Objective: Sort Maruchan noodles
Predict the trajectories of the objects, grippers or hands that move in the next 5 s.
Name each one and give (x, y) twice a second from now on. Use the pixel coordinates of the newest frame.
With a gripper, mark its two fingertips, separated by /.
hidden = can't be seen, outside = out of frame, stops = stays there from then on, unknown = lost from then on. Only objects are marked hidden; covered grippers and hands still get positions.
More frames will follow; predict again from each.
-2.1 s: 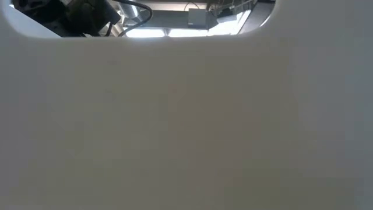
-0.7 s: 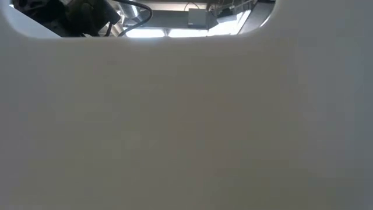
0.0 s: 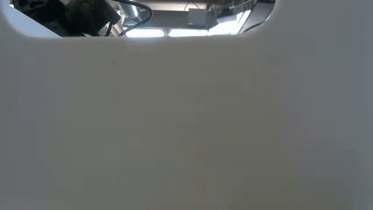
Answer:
white plastic bin with handle slot: (181, 117) (181, 117) (181, 117) (181, 117) (139, 75) (110, 77) (105, 105) stops
red-orange Maruchan noodle packet: hidden hidden hidden hidden (245, 129) (247, 129) (255, 129) (259, 132) stops
right gripper: outside outside outside outside (268, 116)/(275, 118) (263, 114)/(270, 117) (259, 106)/(264, 112) (258, 94)/(262, 103) (250, 103)/(262, 113) (242, 112)/(262, 123) (236, 119)/(266, 133)

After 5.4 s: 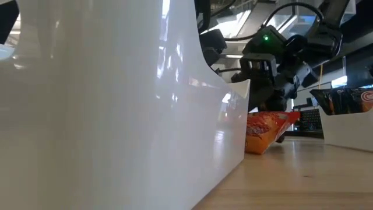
white plastic bin with handle slot: (106, 105) (105, 105) (105, 105) (105, 105) (134, 108) (163, 112) (182, 114) (203, 113) (239, 110) (262, 110) (259, 110)
red-orange Maruchan noodle packet: (258, 132) (257, 130) (265, 117) (329, 92) (287, 57) (244, 21) (227, 15) (233, 47) (222, 69) (224, 105) (224, 111)
right gripper: (238, 118)/(279, 142) (239, 117)/(267, 134) (242, 108)/(267, 112) (328, 77)/(321, 85) outside outside outside (226, 41)/(239, 48) (214, 63)/(226, 69) (214, 94)/(226, 99) (213, 102)/(224, 106)

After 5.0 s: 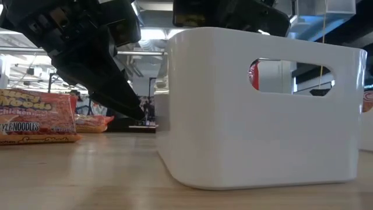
red-orange Maruchan noodle packet: (29, 117) (29, 117) (29, 117) (29, 117) (29, 117) (29, 117) (29, 117) (30, 121) (32, 124) (34, 124) (40, 117)
left gripper: (140, 121)/(145, 117) (139, 121)/(143, 117) (133, 123)/(138, 118) (116, 108)/(120, 103) (94, 82)/(98, 79) (66, 86)/(71, 84) (43, 92)/(48, 90) (36, 101)/(36, 101) (37, 111)/(36, 112) (41, 117)/(44, 115) (49, 107)/(52, 107)
right gripper: (213, 102)/(224, 106) (205, 97)/(228, 101) (200, 79)/(226, 86) (209, 49)/(224, 54) (239, 30)/(245, 30) (255, 38)/(256, 31) (257, 42)/(255, 32) stops

